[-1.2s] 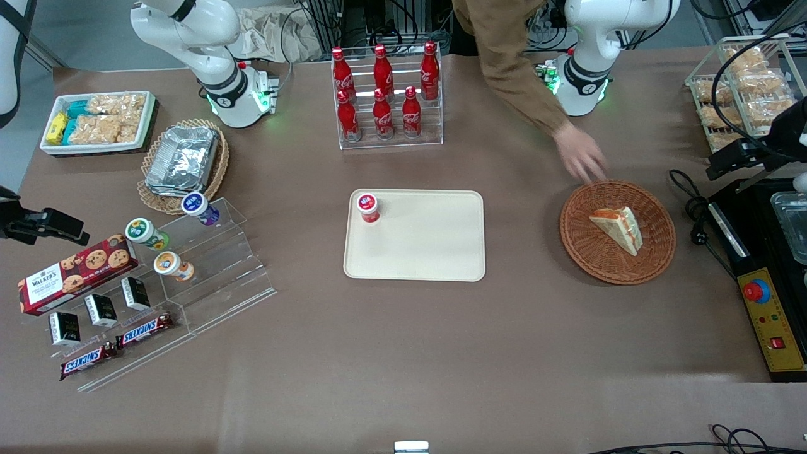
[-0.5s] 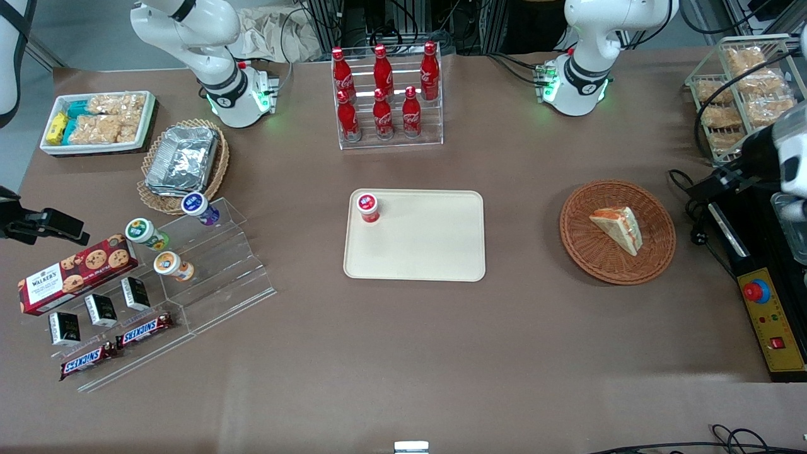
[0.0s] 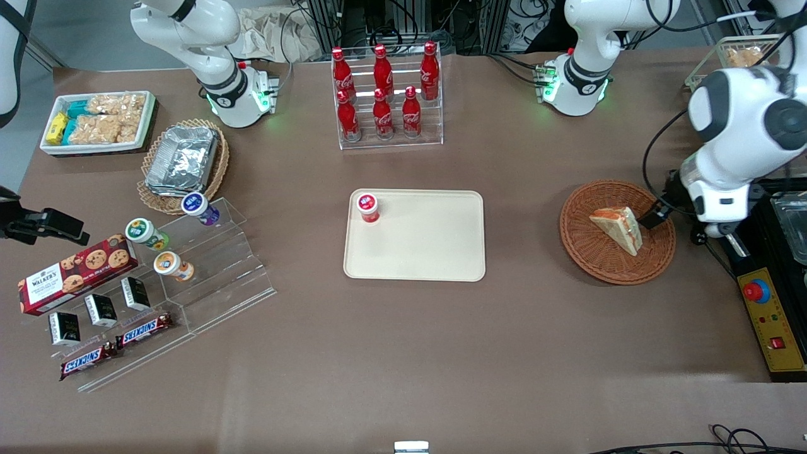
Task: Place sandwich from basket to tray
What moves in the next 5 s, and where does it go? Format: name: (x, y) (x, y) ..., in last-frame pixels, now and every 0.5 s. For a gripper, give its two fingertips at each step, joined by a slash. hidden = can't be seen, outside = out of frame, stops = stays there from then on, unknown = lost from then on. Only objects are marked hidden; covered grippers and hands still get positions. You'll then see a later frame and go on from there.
wrapped triangular sandwich: (619, 228) (619, 228) (619, 228) (631, 222) (657, 209) (606, 210) (555, 211) (506, 221) (471, 235) (463, 240) (463, 241)
gripper: (642, 223)/(665, 196) (613, 229)/(632, 205) (611, 229)/(624, 212) (615, 225)/(620, 218) (660, 200)/(666, 195) (688, 170)/(698, 167) (579, 162)/(590, 162) (492, 203)/(500, 203) (466, 218)/(474, 219) (455, 228)/(470, 228) (449, 231)/(483, 230)

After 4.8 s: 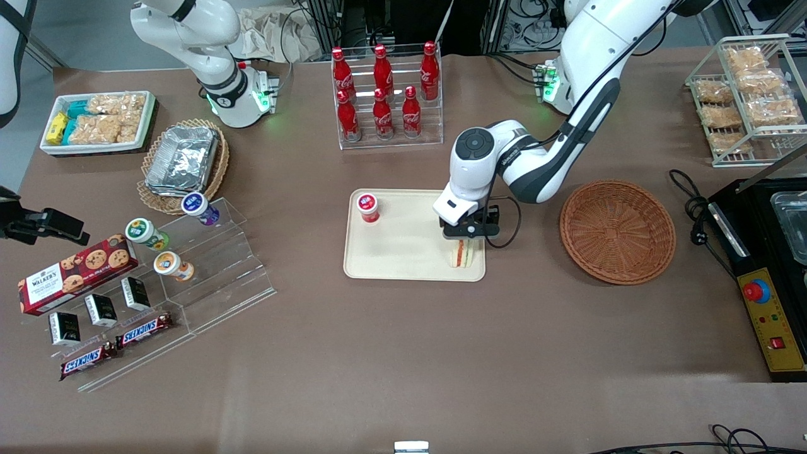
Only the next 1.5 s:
gripper: (452, 231)/(481, 230) (456, 229)/(493, 221) (575, 197)/(620, 181) (718, 177)/(769, 165)

